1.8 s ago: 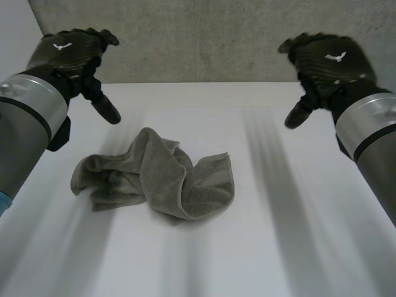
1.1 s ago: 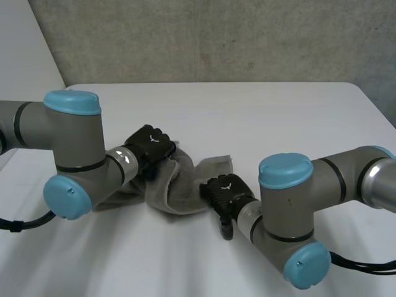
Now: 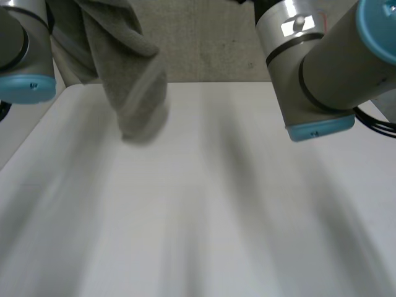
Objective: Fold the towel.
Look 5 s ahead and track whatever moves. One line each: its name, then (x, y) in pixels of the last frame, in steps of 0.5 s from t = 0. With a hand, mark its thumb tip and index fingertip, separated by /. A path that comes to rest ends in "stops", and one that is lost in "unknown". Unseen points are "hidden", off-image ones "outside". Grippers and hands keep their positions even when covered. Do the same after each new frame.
gray towel: (111, 43) (137, 139) (145, 166) (155, 167) (164, 169) (173, 170) (177, 170) (177, 169) (177, 105) (179, 111) (179, 146)
left robot hand: outside (123, 137)/(128, 113) (124, 175)/(134, 141) (113, 187)/(124, 143) (102, 199)/(115, 145) (92, 210)/(105, 147) (114, 184)/(127, 148) (125, 157)/(138, 144) outside (79, 104)/(83, 87) (77, 112)/(80, 94)
right robot hand: outside (225, 189)/(199, 142) (207, 203)/(184, 154) (218, 195)/(197, 155) (228, 187)/(209, 156) (238, 179)/(222, 157) (237, 187)/(221, 165) (237, 192)/(222, 170) outside (223, 160)/(204, 144) (238, 174)/(216, 152)

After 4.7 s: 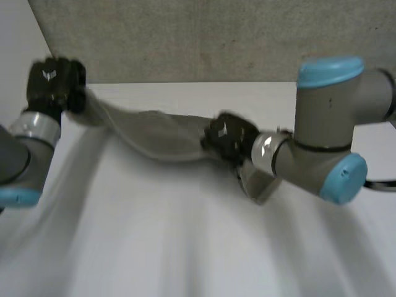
gray towel: (179, 141) (179, 149) (178, 156) (178, 161) (178, 161) (178, 162) (178, 162) (178, 162) (177, 161) (175, 160) (174, 159)
left robot hand: (79, 104)/(83, 87) (75, 117)/(78, 99) (71, 130)/(73, 112) (69, 138)/(71, 121) (71, 139)/(72, 123) stops
right robot hand: (223, 160)/(204, 144) (247, 183)/(224, 158) (272, 207)/(245, 172) (287, 221)/(257, 180) (286, 221)/(256, 177) (286, 217)/(256, 177) (285, 214)/(256, 177) (283, 204)/(258, 170) (283, 196)/(261, 164) (283, 185)/(267, 159) (283, 173)/(272, 153)

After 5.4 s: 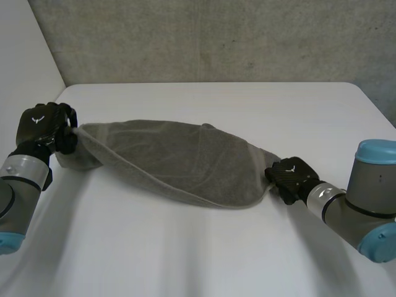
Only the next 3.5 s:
gray towel: (174, 162) (174, 163) (176, 158) (178, 149) (190, 136) (190, 76) (184, 103) (204, 134)
left robot hand: (73, 140)/(75, 126) (73, 140)/(75, 127) (71, 137)/(73, 123) (68, 131)/(69, 116) (37, 84)/(38, 65) outside (85, 108)/(87, 93) (64, 129)/(65, 114)
right robot hand: (280, 192)/(267, 174) (277, 197)/(262, 176) (285, 175)/(272, 154) (301, 135)/(291, 116) (348, 64)/(334, 46) outside (283, 113)/(268, 95) (347, 115)/(328, 98)

